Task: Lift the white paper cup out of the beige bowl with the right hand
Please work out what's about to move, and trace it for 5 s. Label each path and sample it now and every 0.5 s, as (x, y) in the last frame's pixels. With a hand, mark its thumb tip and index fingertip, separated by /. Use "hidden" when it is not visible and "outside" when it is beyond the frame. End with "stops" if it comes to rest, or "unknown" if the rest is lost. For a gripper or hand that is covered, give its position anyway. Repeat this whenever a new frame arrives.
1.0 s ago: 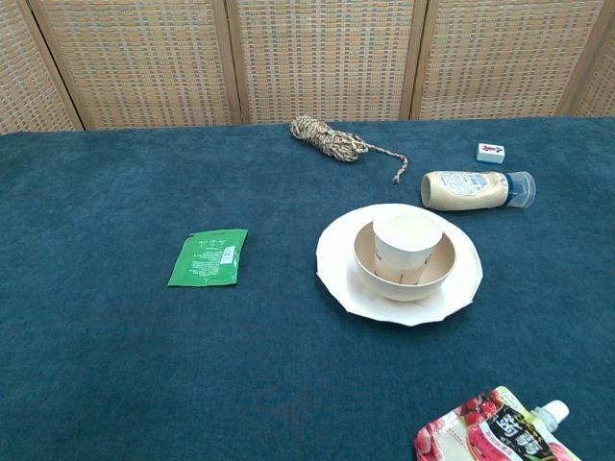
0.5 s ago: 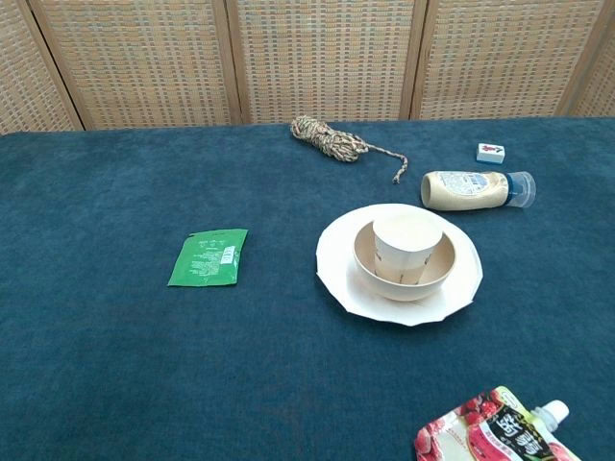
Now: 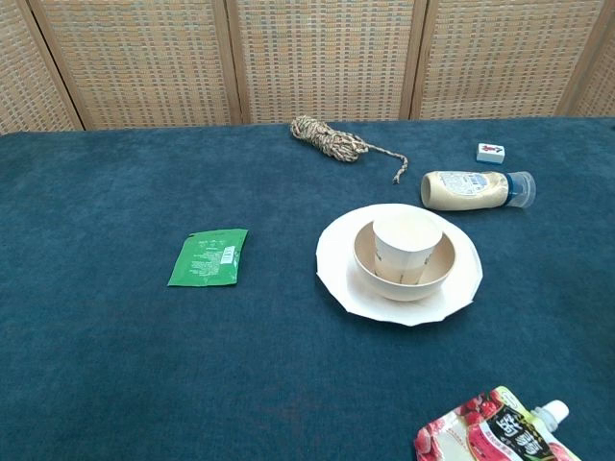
white paper cup: (406, 249) (406, 249) (406, 249) (406, 249) (389, 224) (363, 169) (375, 164) (371, 168) (354, 181) stops
right robot hand: outside (477, 238)/(430, 154) (408, 262)/(370, 186) (408, 266)/(380, 211) (387, 234)/(373, 187) (358, 179)/(346, 132) (371, 177)/(360, 134) (367, 182)/(356, 140) (357, 197)/(338, 144) (364, 165)/(338, 90) (561, 189)/(515, 68)

